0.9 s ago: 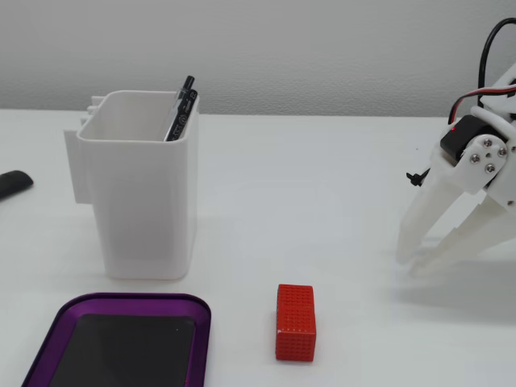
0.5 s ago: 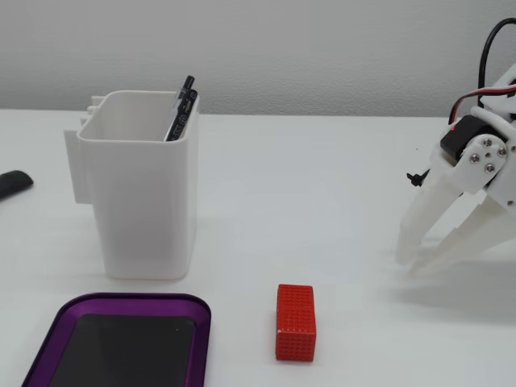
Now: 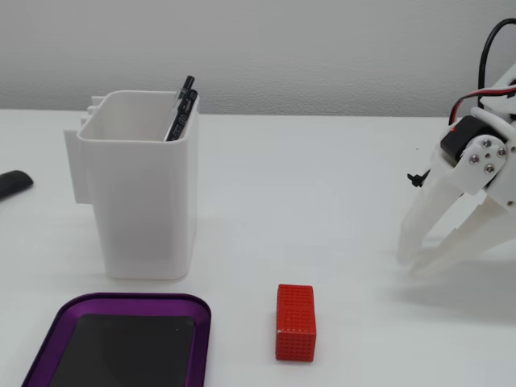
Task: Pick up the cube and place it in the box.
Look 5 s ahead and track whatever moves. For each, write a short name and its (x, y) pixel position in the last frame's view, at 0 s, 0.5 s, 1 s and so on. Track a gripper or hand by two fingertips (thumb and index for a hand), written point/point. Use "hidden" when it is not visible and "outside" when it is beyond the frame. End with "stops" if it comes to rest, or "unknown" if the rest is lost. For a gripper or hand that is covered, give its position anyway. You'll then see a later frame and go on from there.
red block: (296, 322) (296, 322) (296, 322) (296, 322) (296, 322) (316, 326) (247, 259) (152, 255) (148, 329) (140, 350) (110, 368)
white robot gripper: (402, 262)/(413, 275) (383, 251)/(399, 257) (337, 269)/(374, 279) (285, 295)/(348, 311) (260, 308)/(331, 328) (284, 324)/(341, 325) (213, 251)/(271, 262) (115, 243)/(177, 261) (112, 325)/(171, 329) (122, 306)/(180, 315) (185, 214)/(238, 236)

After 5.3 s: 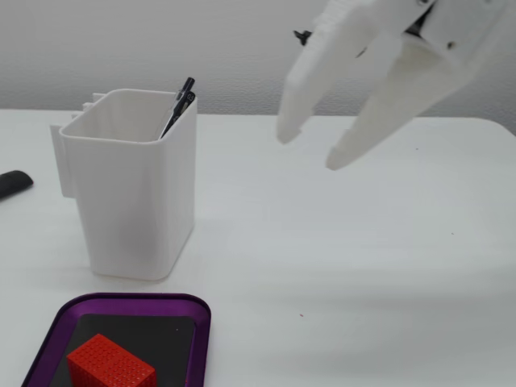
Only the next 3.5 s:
white robot gripper: (285, 140)/(332, 167) (387, 256)/(420, 270) (391, 260)/(419, 279) (414, 269)/(425, 281) stops
human hand: outside outside outside outside outside outside (136, 175)/(145, 156) (155, 116)/(174, 114)

